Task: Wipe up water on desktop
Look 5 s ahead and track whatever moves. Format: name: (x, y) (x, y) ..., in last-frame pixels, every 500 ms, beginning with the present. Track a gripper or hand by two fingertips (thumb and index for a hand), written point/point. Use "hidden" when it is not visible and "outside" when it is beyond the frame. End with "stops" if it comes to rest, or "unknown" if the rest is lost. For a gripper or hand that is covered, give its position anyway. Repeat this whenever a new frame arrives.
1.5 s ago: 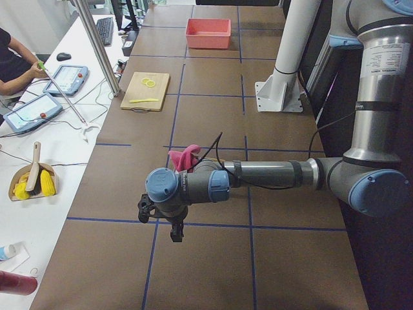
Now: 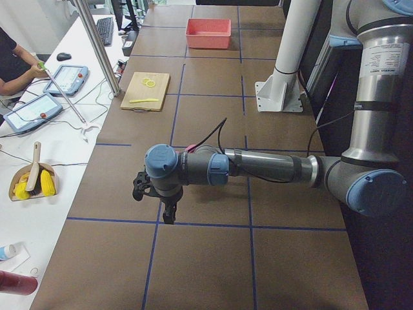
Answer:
robot's left gripper: (173, 218)/(177, 195) (173, 181)/(177, 159) (183, 152)/(187, 133) (181, 156)/(186, 140) (183, 161)/(188, 145) (183, 164)/(188, 149) (184, 164)/(188, 150) (185, 163)/(187, 154) (186, 160)/(187, 157) (186, 158)/(186, 157) (178, 152)/(178, 152)

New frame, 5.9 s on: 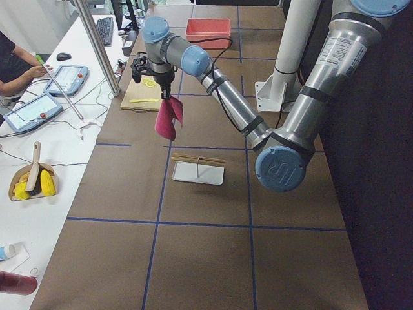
pink cloth: (168, 118) (165, 110) (166, 102) (174, 94) (183, 85) (191, 82) (200, 80) (202, 79) (203, 78) (205, 77) (206, 78)
hand on the left: (38, 60)/(40, 65) (38, 60)/(40, 65) (38, 60)/(39, 65) (36, 58)/(36, 63) (35, 57)/(33, 61) (25, 46)/(24, 51) (12, 33)/(14, 38) (6, 28)/(8, 33) (3, 25)/(4, 29) (4, 25)/(6, 28) (8, 27)/(10, 31)
robot's left gripper: (168, 100)/(168, 99) (166, 87)/(166, 87) (171, 86)/(171, 86) (181, 75)/(181, 74) (182, 67)/(182, 66) (191, 62)/(191, 61) (202, 62)/(202, 61) (204, 61)/(204, 60) (204, 60)/(204, 59) (208, 61)/(208, 60) (210, 61)/(210, 60)
robot's right gripper: (193, 2)/outside (185, 15)/(183, 12) (185, 18)/(182, 15) (186, 21)/(182, 18) (189, 36)/(185, 34) (200, 50)/(193, 48) (205, 55)/(196, 51) (213, 60)/(202, 56) (217, 64)/(205, 60) stops

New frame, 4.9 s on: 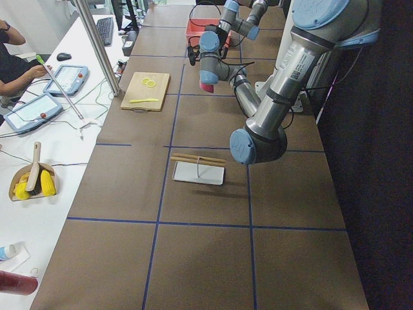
pink cloth: (206, 77) (206, 78) (206, 79) (206, 79) (209, 80) (213, 80) (216, 70) (219, 60) (221, 51) (215, 58) (210, 64)
hand on the left: (6, 25)/(8, 28) (19, 39)/(20, 43) (31, 53)/(33, 57) (38, 60)/(40, 65) stops
robot's left gripper: (210, 61)/(210, 60) (210, 61)/(210, 60) (210, 62)/(210, 61) (210, 62)/(209, 61) (211, 67)/(209, 55) (209, 69)/(206, 52) (200, 73)/(197, 56) (183, 85)/(180, 67) (171, 99)/(172, 80) (166, 123)/(169, 104) (173, 136)/(176, 116)
robot's right gripper: (216, 65)/(205, 61) (215, 66)/(207, 63) (211, 66)/(211, 66) (211, 66)/(211, 66) (212, 66)/(211, 66) (213, 60)/(212, 60) (212, 47)/(212, 47) (220, 40)/(220, 40) (226, 36)/(226, 36) (231, 47)/(231, 46) (215, 57)/(216, 56)

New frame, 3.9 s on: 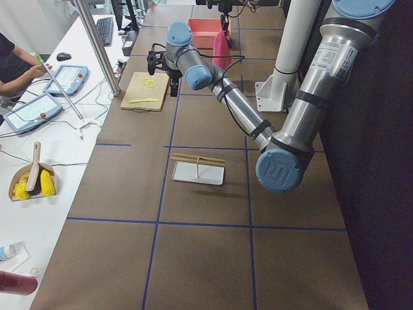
pink cloth: (221, 50) (216, 57) (211, 63) (205, 69) (201, 68) (197, 67) (208, 71) (219, 74) (215, 72) (210, 70) (204, 68)
robot's left gripper: (173, 96)/(173, 78) (166, 120)/(169, 102) (172, 134)/(175, 115) (174, 141)/(177, 122) (172, 154)/(176, 134) (170, 159)/(175, 139) (170, 160)/(175, 140) (170, 161)/(175, 141) (173, 192)/(179, 171) (174, 204)/(180, 182) (173, 204)/(180, 182)
robot's right gripper: (225, 35)/(225, 35) (231, 45)/(231, 45) (218, 56)/(218, 56) (203, 59)/(203, 59) (193, 61)/(193, 61) (189, 63)/(189, 63) (203, 70)/(204, 70) (225, 74)/(225, 73) (230, 72)/(230, 72) (215, 69)/(215, 69) (200, 59)/(200, 58)

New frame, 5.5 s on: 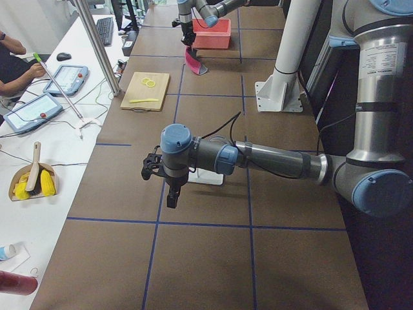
pink cloth: (194, 62) (195, 40) (195, 17) (197, 13) (200, 14) (201, 18) (202, 25) (203, 32) stops
robot's left gripper: (174, 205)/(180, 183) (175, 208)/(181, 186) (175, 208)/(181, 187) (175, 208)/(181, 187) (175, 208)/(181, 187) (175, 208)/(181, 186) (175, 209)/(181, 187) (177, 211)/(182, 190) (182, 225)/(186, 203) (182, 233)/(185, 208) (182, 233)/(185, 208)
robot's right gripper: (192, 50)/(192, 50) (190, 29)/(190, 29) outside outside outside outside outside (209, 3)/outside stops

